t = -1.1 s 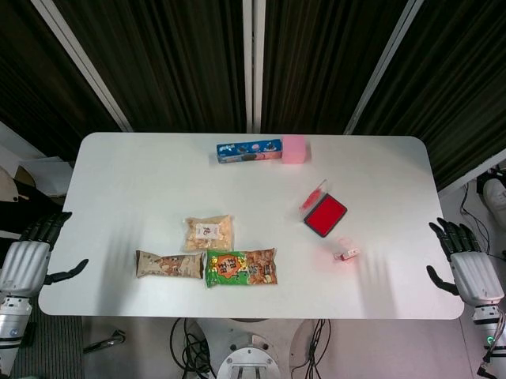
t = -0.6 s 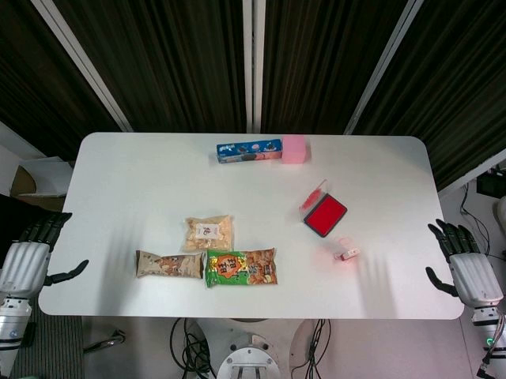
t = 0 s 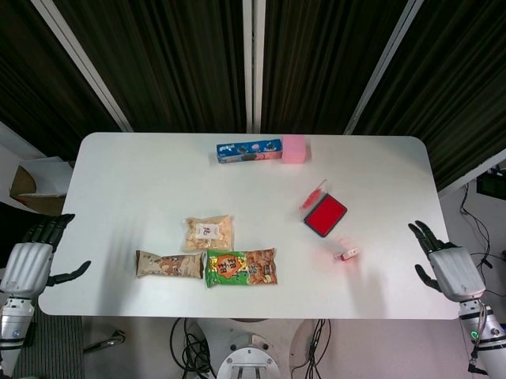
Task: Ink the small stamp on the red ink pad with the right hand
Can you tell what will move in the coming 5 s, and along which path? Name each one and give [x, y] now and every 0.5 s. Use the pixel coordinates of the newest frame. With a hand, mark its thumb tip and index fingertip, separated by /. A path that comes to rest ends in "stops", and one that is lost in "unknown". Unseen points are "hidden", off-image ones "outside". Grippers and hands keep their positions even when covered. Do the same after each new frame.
small stamp: [349, 255] [349, 255] [349, 255] [349, 255] [349, 255] [350, 253] [349, 239] [342, 219] [335, 214] [330, 213] [337, 208]
left robot hand: [90, 261]/[74, 215] [89, 263]/[74, 216] [87, 263]/[72, 217] [86, 264]/[70, 217] [86, 264]/[70, 217] [85, 263]/[69, 217] [85, 263]/[68, 216] [84, 262]/[68, 215] [82, 262]/[66, 215] [80, 262]/[63, 216] [84, 261]/[67, 215]
right robot hand: [416, 265]/[409, 224] [377, 264]/[361, 232] [357, 262]/[345, 238] [352, 262]/[343, 244] [350, 260]/[345, 248] [350, 257]/[347, 248] [349, 244]/[346, 234] [341, 224]/[338, 214] [334, 219]/[331, 209] [330, 219]/[326, 208] [336, 213]/[333, 203]

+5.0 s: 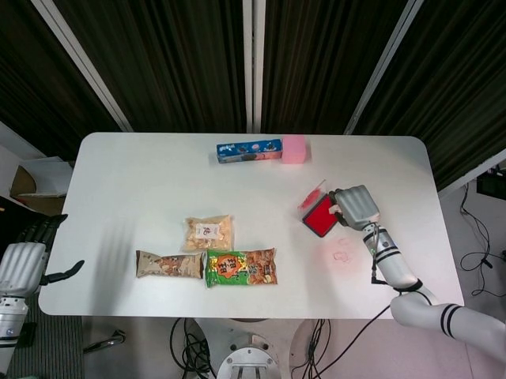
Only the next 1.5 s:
small stamp: [337, 208] [349, 244] [349, 257] [349, 257]
right robot hand: [336, 213]/[333, 203] [349, 248]/[346, 239] [349, 261]/[345, 252] [349, 261]/[345, 253]

